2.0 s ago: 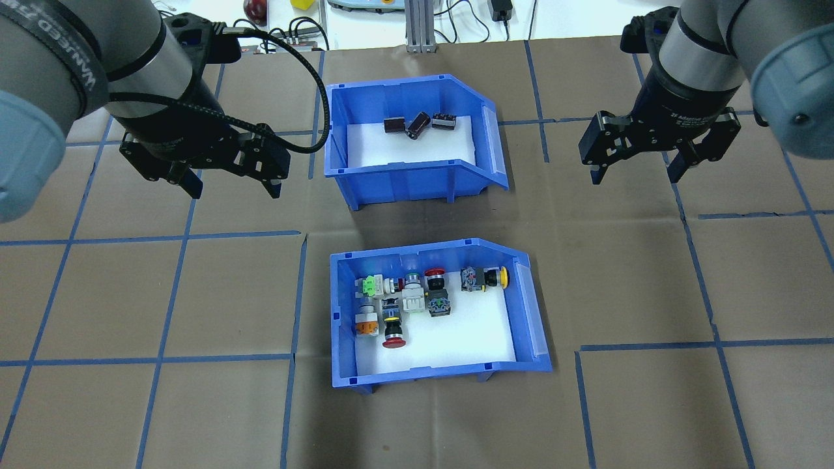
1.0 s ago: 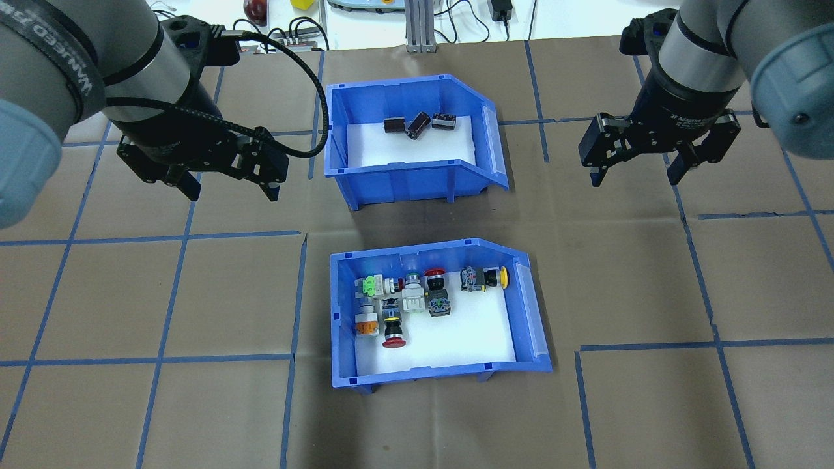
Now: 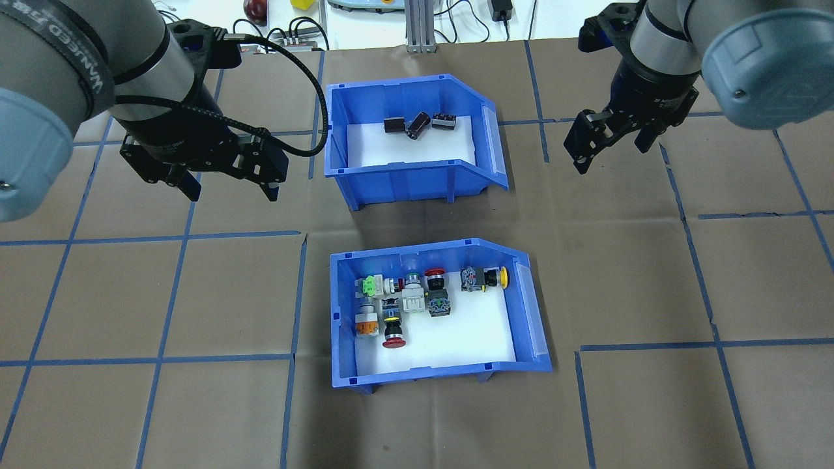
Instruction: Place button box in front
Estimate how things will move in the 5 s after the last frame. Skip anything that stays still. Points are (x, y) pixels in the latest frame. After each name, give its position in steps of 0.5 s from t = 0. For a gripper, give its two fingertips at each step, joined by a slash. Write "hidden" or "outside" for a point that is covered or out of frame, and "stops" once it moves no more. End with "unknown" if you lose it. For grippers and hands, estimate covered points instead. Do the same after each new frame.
blue bin with push buttons: (437, 313) (437, 313) (437, 313) (437, 313) (437, 313) (437, 313) (437, 313) (437, 313) (437, 313) (436, 307) (429, 287)
blue bin with black capacitors: (413, 141) (413, 141) (413, 141) (413, 141) (413, 141) (413, 141) (413, 141) (413, 139) (424, 122) (492, 94) (578, 72)
left gripper: (195, 199)/(274, 199) (203, 197)/(279, 189) (216, 240)/(289, 209) (262, 322)/(308, 259) (320, 371)/(339, 297) (365, 398)/(370, 326) (397, 403)/(393, 344) (405, 399)/(399, 356) (408, 391)/(404, 367) (410, 382)/(406, 362) (404, 371)/(401, 348)
right gripper: (581, 173)/(642, 151) (539, 158)/(580, 117) (492, 152)/(513, 99) (439, 167)/(438, 106) (404, 174)/(399, 113) (390, 183)/(387, 127) (398, 191)/(393, 145) (398, 182)/(395, 153) (409, 162)/(407, 139) (484, 130)/(482, 107) (575, 100)/(572, 79)

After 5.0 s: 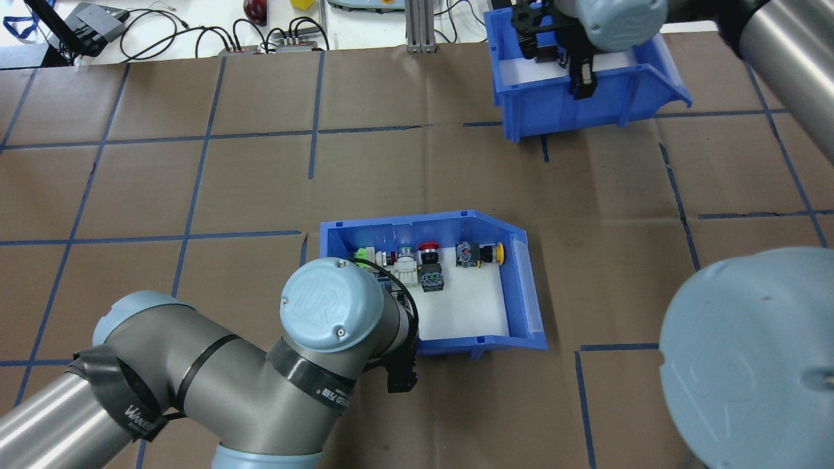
blue bin with push buttons: (429, 285) (373, 216) (379, 156) (407, 128) (422, 125) (431, 126) (430, 134) stops
blue bin with black capacitors: (585, 70) (678, 65) (695, 103) (693, 135) (690, 145) (685, 156) (680, 180) (680, 182) (672, 195) (642, 225) (611, 240)
left gripper: (404, 370)/(400, 347) (345, 296)/(343, 273) (353, 224)/(351, 203) (380, 187)/(377, 166) (394, 181)/(392, 161) (404, 180)/(402, 159) (405, 187)/(403, 164) (404, 189)/(400, 158) (378, 190)/(387, 144) (294, 199)/(328, 141) (227, 208)/(290, 165)
right gripper: (582, 98)/(580, 77) (694, 89)/(694, 67) (722, 135)/(722, 113) (727, 172)/(727, 150) (724, 183)/(724, 162) (721, 195)/(721, 174) (713, 225)/(713, 203) (712, 228)/(712, 206) (704, 244)/(704, 223) (661, 280)/(661, 259) (615, 303)/(615, 282)

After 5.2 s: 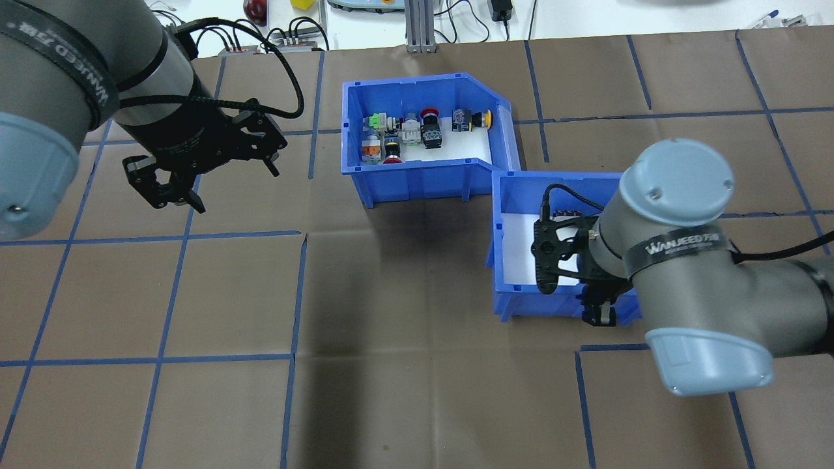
blue bin with black capacitors: (599, 246) (527, 280) (500, 303) (490, 309) stops
left gripper: (202, 211)/(276, 175) (180, 209)/(257, 216) (170, 226)/(245, 238) stops
right gripper: (598, 311)/(598, 290) (526, 359)/(526, 338) (501, 385)/(501, 364) (492, 390)/(492, 369) (489, 390)/(489, 366) (489, 389)/(489, 354) (505, 361)/(508, 310) (547, 289)/(563, 230) (588, 197)/(629, 150) (585, 148)/(649, 122) (583, 150)/(656, 142)

